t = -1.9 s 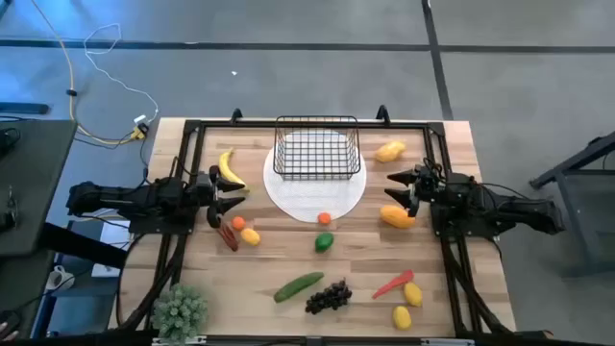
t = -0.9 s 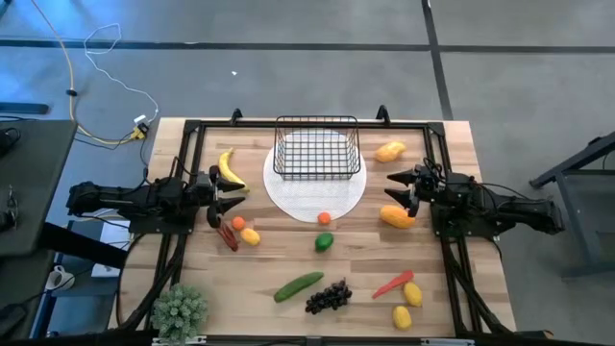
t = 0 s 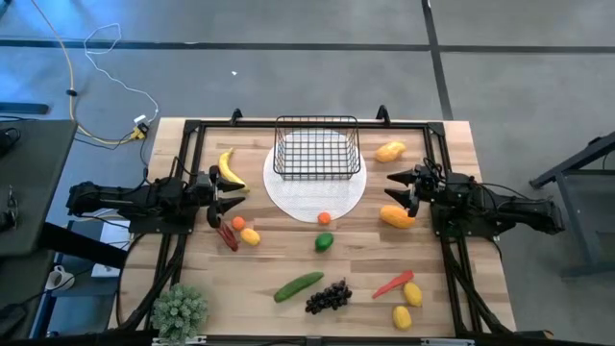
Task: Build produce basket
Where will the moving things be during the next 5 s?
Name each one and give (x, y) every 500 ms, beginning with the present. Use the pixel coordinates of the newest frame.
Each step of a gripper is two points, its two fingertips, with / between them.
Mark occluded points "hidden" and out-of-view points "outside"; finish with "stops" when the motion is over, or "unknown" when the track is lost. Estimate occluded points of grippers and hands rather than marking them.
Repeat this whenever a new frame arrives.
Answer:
yellow lemon: (250, 236) (250, 236) (250, 236) (250, 236) (250, 236) (250, 236) (250, 236) (250, 236) (250, 236) (251, 236) (271, 227)
robot's left gripper: (245, 187)/(246, 199) (245, 187)/(246, 199) (245, 188)/(246, 198) (243, 188)/(242, 200) (242, 197)/(239, 210) (246, 219)/(240, 232) (251, 223)/(243, 242) (253, 226)/(246, 246) (255, 229)/(248, 247) (254, 234)/(250, 242) (273, 227)/(272, 237)

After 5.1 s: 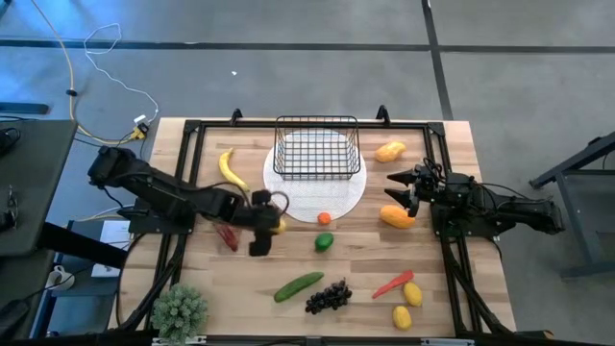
yellow lemon: (276, 225) (285, 192) (294, 160) (299, 139) (296, 134) (300, 135) (322, 146) (334, 149) stops
robot's left gripper: (280, 220)/(280, 231) (299, 169)/(304, 179) (300, 139)/(307, 147) (296, 137)/(304, 143) (288, 131)/(296, 136) (289, 133)/(299, 140) (290, 131)/(301, 138) (295, 115)/(306, 124) (294, 125)/(304, 135) (291, 156)/(299, 168) (276, 164)/(284, 177)

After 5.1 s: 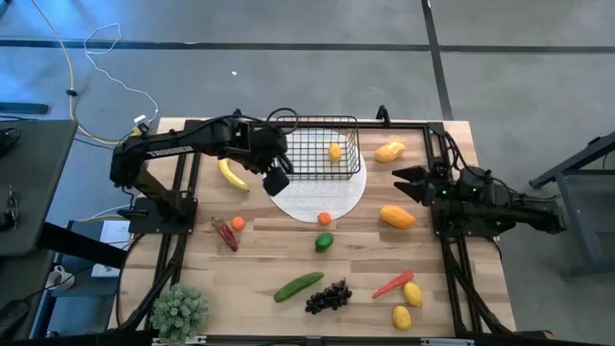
large orange mango: (397, 216) (397, 216) (397, 216) (397, 216) hidden hidden (350, 185) (335, 152) stops
robot's left gripper: (271, 163)/(279, 176) (251, 170)/(261, 182) (247, 174)/(257, 186) (250, 173)/(259, 185) (250, 173)/(259, 185) (249, 170)/(258, 182) (248, 166)/(257, 177) stops
robot's right gripper: (393, 183)/(392, 173) (393, 200)/(404, 187) (393, 221)/(404, 205) (393, 228)/(403, 209) (395, 226)/(402, 214) (378, 227)/(383, 217) (345, 190)/(350, 178) (331, 158)/(337, 148) (329, 162)/(336, 153) stops

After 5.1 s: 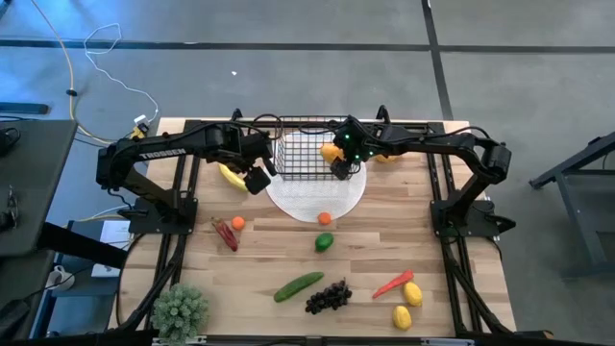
robot's left gripper: (247, 161)/(256, 174) (246, 158)/(255, 171) (241, 147)/(249, 159) (240, 149)/(247, 161) (234, 173)/(242, 185) (228, 201)/(238, 211) (232, 214)/(243, 222) (234, 217)/(247, 224) (232, 219)/(244, 226) (234, 221)/(241, 225) (255, 211)/(261, 216)
robot's right gripper: (333, 165)/(340, 156) (333, 165)/(340, 155) (334, 166)/(343, 156) (332, 163)/(343, 155) (338, 146)/(350, 138) (347, 140)/(357, 131) (351, 149)/(362, 138) stops

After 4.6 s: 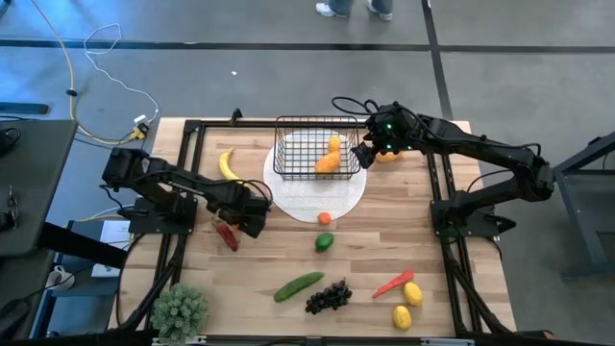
small orange tangerine: (237, 223) hidden hidden hidden (293, 151) (305, 158) (310, 162) stops
robot's left gripper: (236, 221)/(242, 226) (259, 206)/(266, 211) (278, 165)/(284, 171) (289, 144)/(294, 151) (291, 154)/(296, 161) (291, 154)/(296, 165) (287, 141)/(293, 153) (283, 134)/(290, 145) stops
robot's right gripper: (352, 149)/(363, 139) (352, 149)/(363, 139) (354, 143)/(366, 135) (357, 136)/(371, 130) (358, 133)/(373, 128) (360, 130)/(375, 126) (370, 121)/(384, 114) (379, 128)/(392, 118) (390, 141)/(393, 124) (386, 138)/(392, 123) (392, 140)/(399, 121)

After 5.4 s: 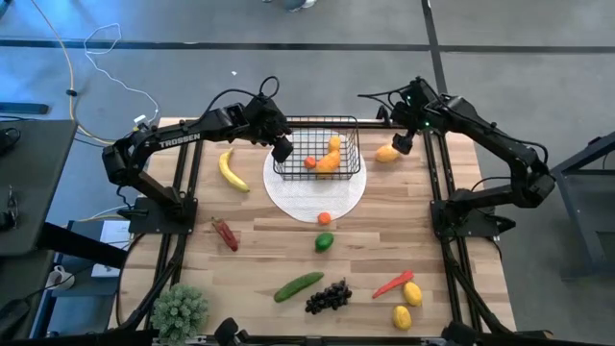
yellow-orange mango: (389, 152) (389, 152) (389, 152) (389, 152) (389, 152) (389, 152) (389, 151) (388, 137) (378, 118) (354, 116) (340, 127)
robot's right gripper: (394, 138)/(404, 119) (397, 143)/(404, 124) (391, 151)/(395, 132) (391, 158)/(393, 139) (386, 159)/(385, 140) (387, 163)/(385, 144) (389, 158)/(389, 145) (388, 153)/(394, 144) (377, 122)/(385, 115) (348, 119)/(357, 113) (331, 145)/(339, 139)

